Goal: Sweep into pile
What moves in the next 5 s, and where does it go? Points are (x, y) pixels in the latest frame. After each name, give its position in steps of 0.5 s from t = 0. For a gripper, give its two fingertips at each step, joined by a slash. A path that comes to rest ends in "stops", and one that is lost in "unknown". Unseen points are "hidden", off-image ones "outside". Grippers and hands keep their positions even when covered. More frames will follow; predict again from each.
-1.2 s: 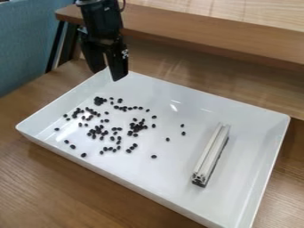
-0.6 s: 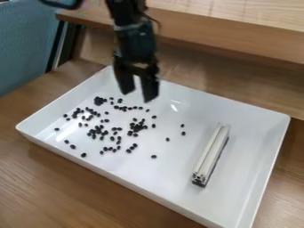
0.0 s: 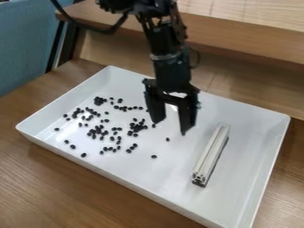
silver aluminium bar: (211, 155) (211, 155) (211, 155) (207, 154) (190, 153) (172, 151) (157, 145) (144, 134) (131, 122) (114, 119) (107, 115)
black beans: (112, 126) (112, 126) (112, 126) (112, 126) (112, 126) (112, 126) (110, 125) (106, 124) (101, 123) (95, 121) (92, 119)
black robot gripper: (159, 121)/(188, 131) (181, 131)/(211, 141) (190, 142)/(216, 153) (194, 151)/(216, 162) (178, 150)/(197, 161) (163, 149)/(178, 159) (148, 144)/(162, 154) (135, 133)/(148, 142) (121, 122)/(134, 131) (104, 120)/(117, 128) (97, 116)/(109, 124)

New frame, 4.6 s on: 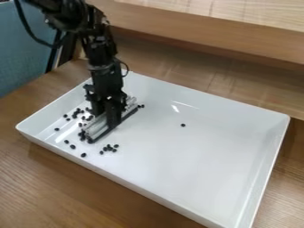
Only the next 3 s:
silver aluminium bar: (110, 119) (106, 115) (98, 111) (84, 110) stops
black beans: (94, 120) (92, 119) (88, 118) (83, 117) stops
black robot gripper: (100, 119)/(114, 127) (96, 116)/(108, 123) (88, 112)/(99, 119) (73, 111)/(86, 118) (69, 112)/(89, 120) (74, 94)/(97, 102) (90, 71)/(113, 79)

